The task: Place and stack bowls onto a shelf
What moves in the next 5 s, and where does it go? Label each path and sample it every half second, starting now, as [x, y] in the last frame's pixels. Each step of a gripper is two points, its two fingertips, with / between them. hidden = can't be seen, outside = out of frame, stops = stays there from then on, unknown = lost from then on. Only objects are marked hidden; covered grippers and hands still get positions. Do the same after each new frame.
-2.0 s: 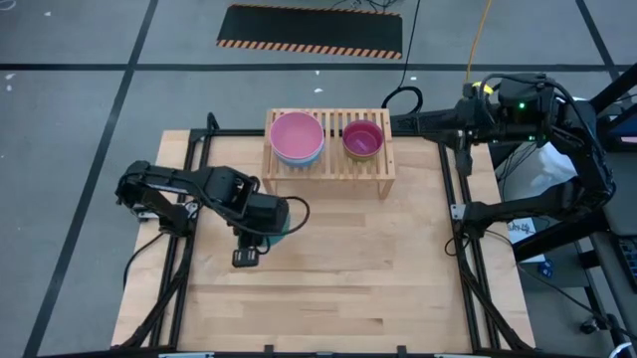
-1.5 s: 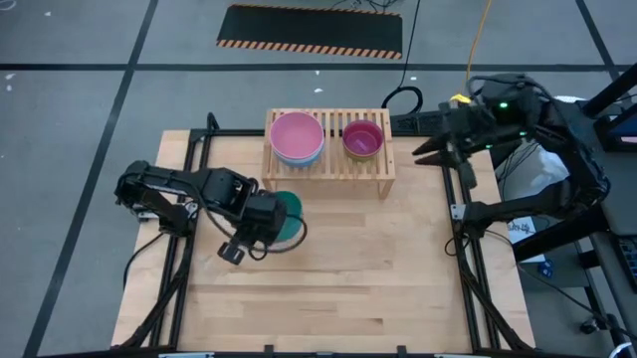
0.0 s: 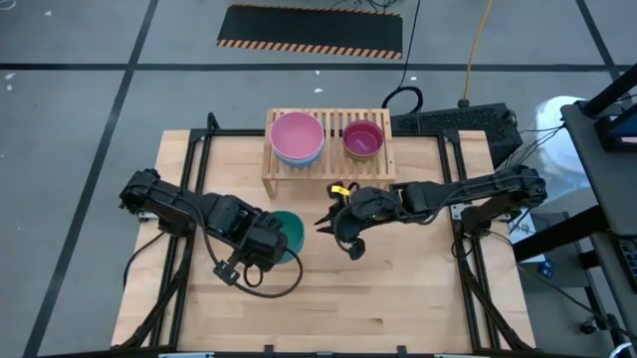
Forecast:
teal bowl: [281, 237] [282, 239] [282, 242] [285, 243] [286, 246] [287, 249] [288, 240] [296, 221] [314, 187] [335, 147] [323, 140]
robot's left gripper: [258, 257]/[258, 257] [262, 260]/[262, 260] [263, 262]/[262, 262] [264, 263]/[264, 263] [264, 263]/[264, 264] [265, 262]/[264, 264] [274, 258]/[271, 262] [271, 252]/[268, 256] [264, 235]/[263, 239] [250, 196]/[250, 201] [245, 198]/[245, 203]
robot's right gripper: [317, 227]/[315, 222] [310, 238]/[308, 234] [305, 240]/[304, 235] [305, 246]/[303, 242] [301, 255]/[300, 252] [303, 254]/[302, 254] [304, 255]/[304, 255] [309, 247]/[309, 246] [333, 212]/[333, 212] [345, 176]/[345, 176] [327, 147]/[327, 147]

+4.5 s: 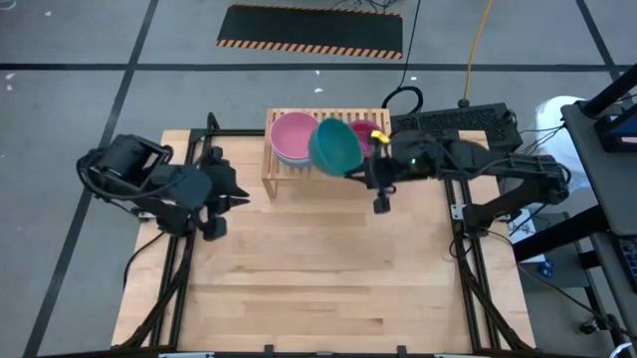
teal bowl: [335, 147] [323, 140] [311, 132] [301, 127] [299, 132] stops
robot's left gripper: [250, 196]/[250, 201] [245, 198]/[245, 203] [233, 190]/[234, 194] [232, 189]/[233, 193] [231, 189]/[232, 193] [231, 189]/[232, 193] [228, 186]/[229, 191] [204, 158]/[205, 163] [185, 153]/[185, 158] [161, 148]/[160, 153] [142, 141]/[142, 145]
robot's right gripper: [345, 176]/[345, 176] [327, 147]/[327, 147] [313, 141]/[313, 141] [312, 153]/[312, 153] [309, 154]/[309, 154] [307, 157]/[305, 151] [340, 126]/[340, 118] [433, 109]/[435, 102] [481, 107]/[482, 101] [510, 118]/[511, 112] [539, 122]/[540, 116]

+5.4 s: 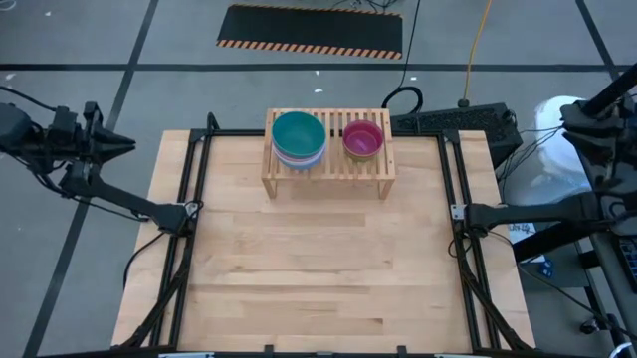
robot's left gripper: [141, 142]/[140, 147] [137, 149]/[136, 154] [140, 163]/[139, 168] [144, 177]/[144, 182] [152, 180]/[151, 184] [176, 183]/[176, 188] [203, 188]/[203, 192] [225, 196]/[225, 201] [238, 202]/[238, 206] [246, 207]/[246, 211] [249, 208]/[248, 212]
robot's right gripper: [556, 131]/[558, 126] [565, 146]/[567, 142] [550, 160]/[552, 156] [531, 173]/[533, 169] [516, 165]/[518, 161] [474, 160]/[476, 156] [448, 156]/[450, 153] [424, 167]/[425, 163] [411, 174]/[412, 170] [404, 181]/[405, 177] [402, 183]/[403, 180]

